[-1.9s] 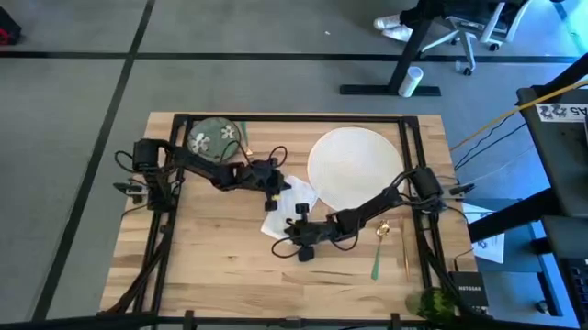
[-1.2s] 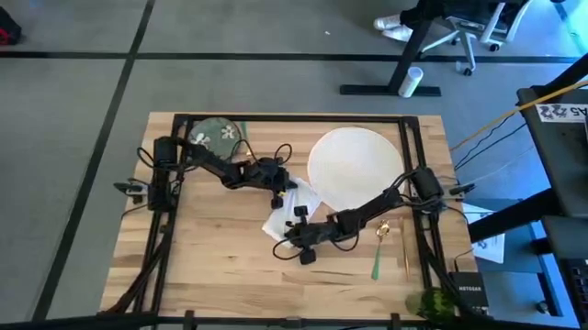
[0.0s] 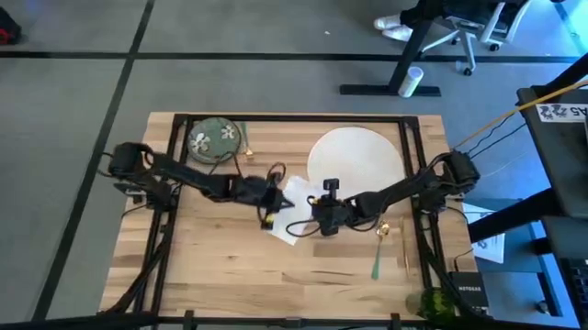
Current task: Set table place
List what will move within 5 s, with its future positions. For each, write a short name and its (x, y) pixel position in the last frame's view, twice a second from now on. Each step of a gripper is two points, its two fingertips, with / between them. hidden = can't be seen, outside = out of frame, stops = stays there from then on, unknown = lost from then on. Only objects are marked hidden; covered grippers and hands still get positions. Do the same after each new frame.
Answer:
white folded napkin: (294, 210) (293, 210) (292, 220) (289, 234) (289, 229) (278, 225) (258, 227) (240, 228) (241, 220) stops
round white placemat: (356, 171) (356, 171) (356, 171) (356, 171) (356, 171) (356, 171) (356, 171) (356, 171) (354, 174) (341, 188) (332, 197)
left gripper: (295, 204)/(284, 207) (284, 225)/(282, 219) (285, 239)/(282, 239) (285, 241)/(283, 242) (285, 230)/(282, 230) (272, 232)/(270, 233) (252, 235)/(250, 237) (236, 235)/(234, 237) (237, 227)/(236, 229) stops
right gripper: (312, 207)/(314, 220) (312, 199)/(313, 210) (310, 197)/(312, 207) (309, 198)/(311, 208) (315, 202)/(317, 213) (324, 208)/(327, 220) (328, 210)/(331, 222) (331, 209)/(333, 220) (334, 206)/(336, 211) (320, 218)/(321, 222) (310, 224)/(311, 227)

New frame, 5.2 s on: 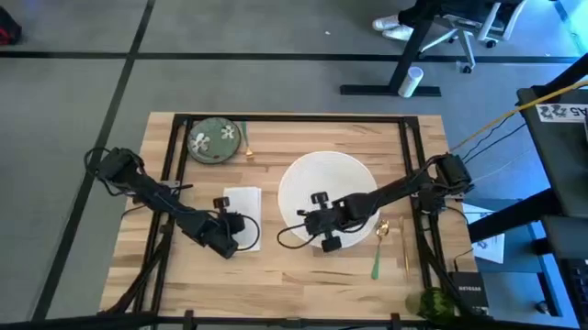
round white placemat: (329, 200) (324, 208) (319, 213) stops
left gripper: (239, 226)/(237, 228) (238, 227)/(236, 229) (241, 229)/(239, 231) (243, 228)/(241, 230) (244, 228)/(242, 230) (243, 228)/(241, 230) (242, 227)/(240, 232) (246, 223)/(244, 235) (248, 219)/(247, 234) (246, 219)/(244, 229) (244, 224)/(243, 227)
right gripper: (307, 225)/(308, 227) (309, 225)/(310, 227) (303, 228)/(304, 231) (301, 228)/(302, 231) (301, 228)/(302, 231) (301, 228)/(302, 231) (301, 228)/(302, 232) (300, 226)/(302, 234) (297, 227)/(305, 240) (324, 246)/(333, 259) (353, 261)/(361, 275)

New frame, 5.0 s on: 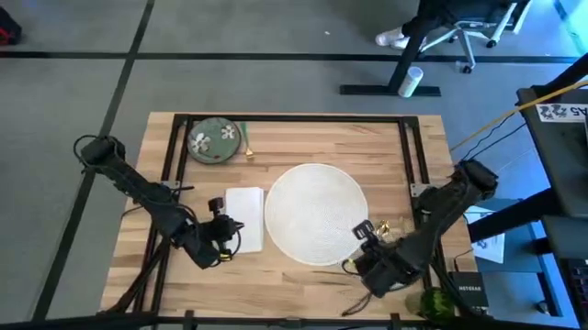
right gripper: (353, 261)/(361, 275) (359, 265)/(367, 278) (342, 269)/(347, 272) (322, 263)/(324, 265) (344, 252)/(348, 254) (366, 241)/(371, 242) (372, 239)/(382, 248) (374, 241)/(386, 247) (374, 242)/(385, 245) (376, 242)/(383, 244) (378, 242)/(381, 243)

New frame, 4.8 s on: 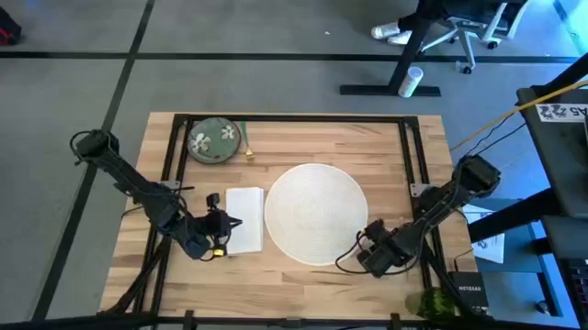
gold spoon with green handle: hidden hidden hidden (360, 216) (348, 214) (346, 217) (345, 217) (346, 216) (343, 214) (333, 214) (334, 204)
right gripper: (378, 242)/(381, 243) (375, 238)/(379, 238) (367, 224)/(371, 223) (354, 211)/(357, 210) (343, 210)/(345, 208) (340, 213)/(343, 211) (339, 213)/(342, 211) (339, 212)/(342, 210) (336, 210)/(338, 208) (327, 209)/(330, 207) (328, 199)/(330, 198)

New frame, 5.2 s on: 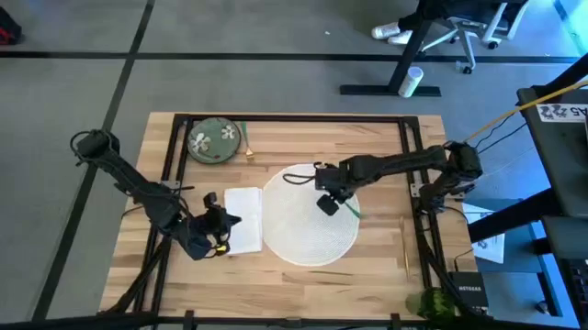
gold spoon with green handle: (340, 197) (344, 200) (342, 216) (341, 221) stops
right gripper: (334, 192)/(336, 190) (338, 193)/(341, 192) (337, 209)/(340, 207) (329, 205)/(338, 200) (325, 201)/(334, 194) (329, 201)/(336, 196) (333, 201)/(339, 197) (334, 199)/(340, 195) (333, 196)/(341, 190) (335, 198)/(344, 191) (336, 202)/(345, 198)

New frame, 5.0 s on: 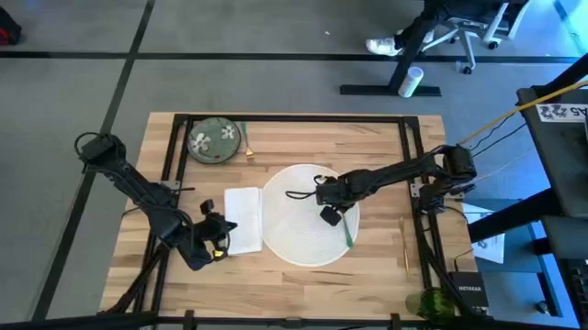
left gripper: (237, 224)/(236, 226) (237, 224)/(236, 226) (237, 224)/(236, 226) (237, 224)/(236, 226) (237, 224)/(236, 226) (237, 224)/(236, 226) (236, 224)/(236, 226) (237, 223)/(236, 225) (239, 218)/(238, 221) (241, 214)/(240, 217) (245, 211)/(244, 213)
right gripper: (336, 202)/(345, 198) (336, 199)/(344, 196) (336, 197)/(344, 194) (336, 196)/(344, 193) (336, 195)/(344, 191) (337, 195)/(345, 191) (340, 198)/(349, 192) (344, 203)/(352, 197) (348, 215)/(355, 217) (357, 227)/(363, 236) (380, 240)/(387, 249)

